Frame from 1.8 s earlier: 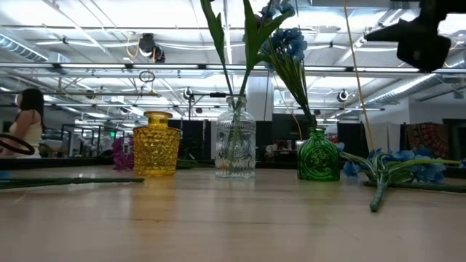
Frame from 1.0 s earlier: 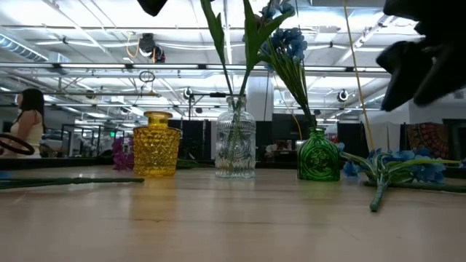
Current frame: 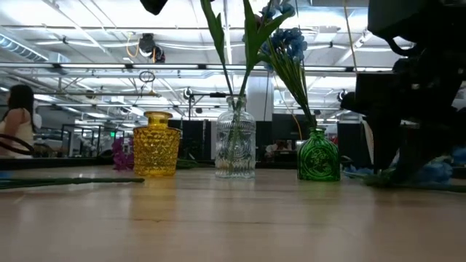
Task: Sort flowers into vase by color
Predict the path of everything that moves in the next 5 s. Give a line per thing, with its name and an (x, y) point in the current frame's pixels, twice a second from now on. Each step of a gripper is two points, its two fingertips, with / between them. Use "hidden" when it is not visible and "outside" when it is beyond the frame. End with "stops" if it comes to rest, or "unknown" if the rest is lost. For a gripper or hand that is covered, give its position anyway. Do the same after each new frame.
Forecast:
blue flower bunch: (412, 171) (415, 151) (404, 100) (404, 100) (404, 101) (404, 102) (404, 102) (398, 103) hidden hidden hidden
robot's left gripper: outside (253, 14)/outside (261, 57)/(276, 44) (276, 55)/(290, 45) (281, 73)/(296, 68) (284, 73)/(290, 71) (288, 68)/(292, 67) (286, 71)/(287, 70) outside outside outside
robot's right gripper: (395, 184)/(380, 177) (391, 151)/(390, 150) (399, 93)/(398, 93) (399, 92)/(398, 92) (399, 92)/(398, 92) (399, 92)/(398, 92) (399, 92)/(399, 92) (404, 91)/(396, 92) (421, 13)/(403, 25) (393, 14)/(384, 24) outside

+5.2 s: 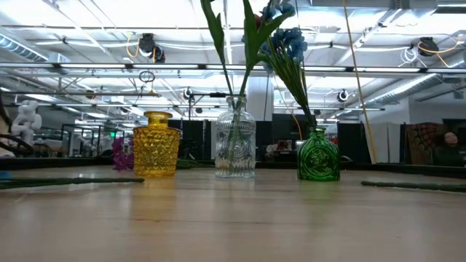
blue flower bunch: hidden hidden hidden hidden hidden hidden (320, 6) (327, 16) (335, 33) (333, 42) (330, 50)
robot's left gripper: outside outside outside outside outside outside (199, 8)/outside outside (165, 22)/outside stops
robot's right gripper: outside outside outside outside outside outside outside (333, 0)/(333, 1) (329, 29)/(329, 30) (327, 43)/(327, 44) (321, 59)/(322, 60)

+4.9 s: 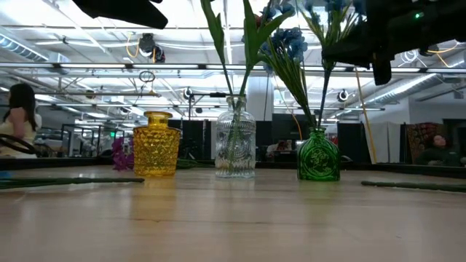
blue flower bunch: (331, 48) (328, 56) (328, 60) (332, 64) (340, 65) (343, 65) (341, 67) (335, 70) stops
robot's left gripper: (166, 23)/outside (165, 23)/outside (166, 24)/outside (156, 55)/(152, 38) (156, 54)/(153, 36) (157, 54)/(154, 34) (156, 53)/(152, 34) (156, 53)/(153, 33) (156, 54)/(151, 38) (78, 92)/outside outside
robot's right gripper: (323, 55)/(323, 56) (319, 66)/(319, 68) (316, 69)/(318, 74) (315, 64)/(322, 80) (333, 61)/(339, 78) (349, 82)/(353, 94) (350, 73)/(353, 84) (341, 84)/(341, 85) (335, 78)/(336, 79) (357, 45)/(357, 48) (365, 38)/(363, 41)

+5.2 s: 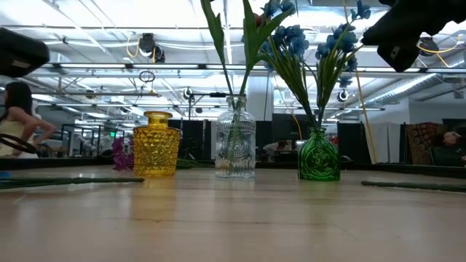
blue flower bunch: (22, 181) (23, 180) (30, 116) (46, 57) (62, 46) (60, 40) (50, 27) (45, 22) (46, 22) (47, 22) (94, 24)
robot's left gripper: outside outside outside (40, 57)/(37, 56) (90, 45)/(89, 45) (98, 22)/(96, 21) outside outside outside (114, 1)/outside outside
robot's right gripper: (365, 38)/(363, 41) (363, 32)/(361, 35) outside outside outside outside outside outside outside outside (231, 1)/(231, 1)

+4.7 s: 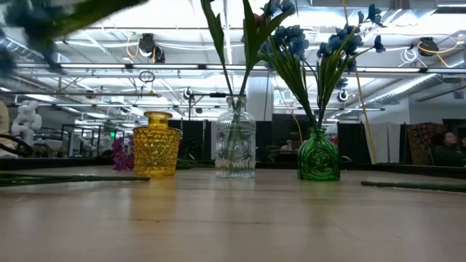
blue flower bunch: (49, 22) (124, 25) hidden hidden hidden hidden hidden hidden hidden hidden hidden

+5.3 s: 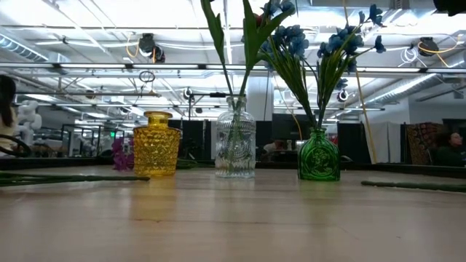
blue flower bunch: hidden hidden hidden hidden hidden (188, 9) (202, 11) (290, 20) (341, 37) (328, 42) (324, 49)
robot's right gripper: outside outside outside outside outside outside outside outside outside outside (311, 7)/(311, 8)

